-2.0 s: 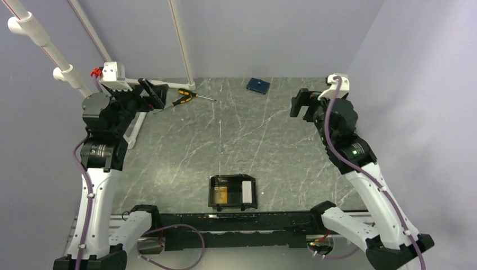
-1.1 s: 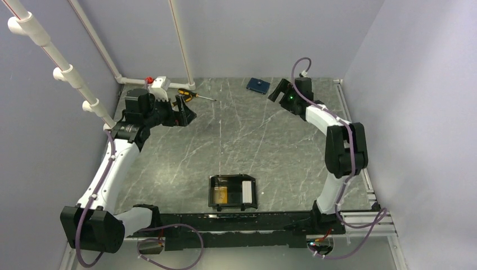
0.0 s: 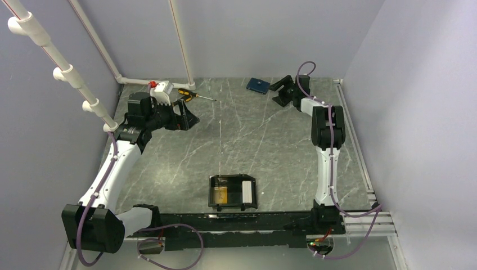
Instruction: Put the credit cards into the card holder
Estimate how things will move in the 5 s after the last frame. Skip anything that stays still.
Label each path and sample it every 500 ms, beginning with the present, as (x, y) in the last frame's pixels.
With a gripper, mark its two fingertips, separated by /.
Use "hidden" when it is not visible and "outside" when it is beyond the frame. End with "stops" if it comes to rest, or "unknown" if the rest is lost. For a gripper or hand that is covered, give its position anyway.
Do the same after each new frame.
blue card holder: (258, 86) (257, 86) (257, 86) (256, 87) (256, 86) (255, 85) (252, 90) (242, 112) (237, 126) (233, 133) (233, 134)
robot's left gripper: (182, 118)/(198, 119) (183, 118)/(199, 119) (188, 125)/(203, 123) (214, 129)/(224, 119) (214, 118)/(226, 111) (211, 123)/(224, 117) (211, 123)/(224, 117) (216, 128)/(224, 118) (225, 135)/(230, 126) (229, 131)/(229, 129) (228, 121)/(229, 121)
robot's right gripper: (268, 88)/(273, 98) (262, 89)/(263, 92) (253, 103)/(253, 103) (252, 113)/(253, 115) (265, 95)/(267, 104) (263, 89)/(264, 95) (262, 93)/(262, 93) (247, 119)/(247, 119) (244, 130)/(244, 130) (244, 139)/(245, 142) (235, 134)/(247, 132)

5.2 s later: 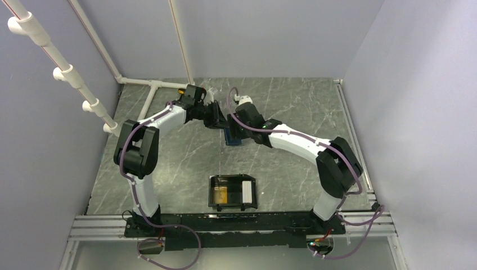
robot's left gripper: (228, 127)/(229, 126) (226, 129)/(227, 129) (226, 131)/(227, 131) (224, 132)/(226, 132) (223, 132)/(225, 132) (222, 125)/(223, 124) (223, 123)/(224, 123) (223, 125)/(225, 124) (219, 137)/(229, 133) (217, 138)/(232, 132) (218, 139)/(229, 136)
robot's right gripper: (231, 133)/(242, 130) (234, 136)/(240, 134) (231, 132)/(238, 131) (228, 135)/(235, 134) (230, 135)/(233, 135) (250, 131)/(252, 131) (229, 131)/(239, 129) (240, 131)/(241, 131) stops

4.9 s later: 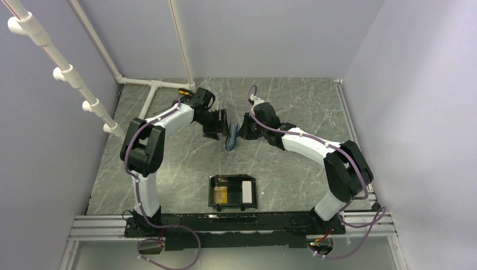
robot's left gripper: (219, 138)/(230, 136) (218, 143)/(220, 142) (219, 141)/(219, 141) (217, 144)/(217, 144) (217, 145)/(217, 145) (218, 145)/(220, 145) (214, 139)/(228, 136) (218, 140)/(232, 136) (221, 141)/(234, 139) (222, 142)/(232, 140) (225, 141)/(230, 140)
robot's right gripper: (239, 133)/(239, 133) (249, 136)/(256, 135) (235, 130)/(246, 129) (236, 133)/(248, 133) (242, 142)/(245, 142) (239, 138)/(241, 138) (238, 138)/(239, 138) (237, 138)/(239, 138) (237, 138)/(239, 138) (239, 138)/(240, 139) (243, 141)/(244, 142)

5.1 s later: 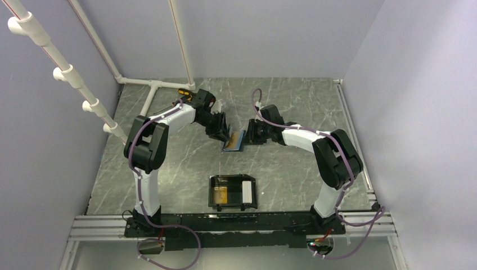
blue card holder: (233, 139) (231, 139) (230, 139) (230, 140) (228, 141) (227, 141) (226, 142) (226, 141) (226, 141) (225, 140) (222, 139)
robot's left gripper: (225, 140)/(229, 139) (225, 139)/(228, 139) (225, 139)/(226, 139) (224, 139)/(226, 138) (220, 142)/(232, 140) (221, 143)/(234, 141) (222, 145)/(234, 143) (220, 145)/(232, 143) (218, 144)/(229, 141) (214, 143)/(226, 140) (214, 143)/(223, 140)
robot's right gripper: (243, 142)/(245, 142) (237, 139)/(245, 140) (236, 138)/(240, 138) (237, 137)/(238, 138) (236, 139)/(237, 139) (236, 139)/(237, 139) (236, 139)/(236, 139) (237, 139)/(238, 140) (239, 139)/(240, 140) (240, 138)/(249, 139) (228, 128)/(235, 129)

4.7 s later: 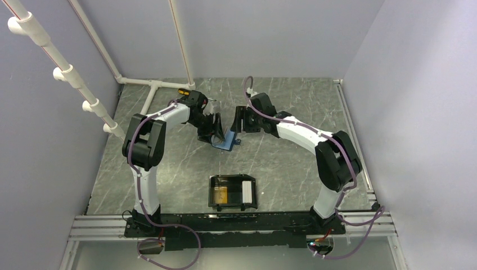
blue card holder: (223, 139) (221, 139) (220, 139) (219, 139) (218, 139) (213, 138) (206, 136) (206, 136) (211, 135) (219, 134) (222, 135)
robot's left gripper: (214, 143)/(224, 140) (214, 143)/(223, 140) (214, 142)/(223, 140) (212, 143)/(221, 139) (211, 142)/(219, 138) (208, 142)/(216, 138) (198, 142)/(207, 137) (199, 141)/(207, 136) (201, 140)/(209, 135) (206, 137)/(210, 134) (204, 142)/(212, 137)
robot's right gripper: (232, 129)/(244, 129) (229, 132)/(233, 133) (226, 132)/(231, 133) (224, 133)/(228, 134) (221, 134)/(226, 135) (221, 134)/(226, 134) (224, 135)/(229, 135) (220, 136)/(227, 136) (229, 136)/(229, 136) (241, 138)/(241, 138) (245, 138)/(246, 138)

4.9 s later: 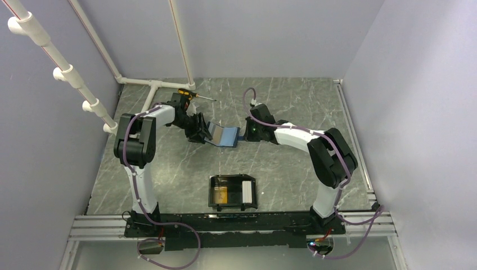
robot's left gripper: (205, 142)/(212, 138) (203, 129)/(212, 127) (218, 135)/(221, 133) (213, 137)/(214, 137) (210, 139)/(213, 138) (220, 132)/(223, 130) (212, 139)/(216, 135) (205, 135)/(217, 127) (211, 148)/(218, 140) (200, 141)/(213, 133) (194, 139)/(209, 134)
robot's right gripper: (245, 138)/(245, 138) (245, 137)/(251, 136) (227, 125)/(233, 124) (231, 141)/(231, 141) (233, 140)/(234, 140) (230, 135)/(231, 136) (235, 138)/(236, 138) (239, 137)/(242, 136) (247, 137)/(251, 136) (240, 154)/(258, 150) (238, 190)/(257, 185)

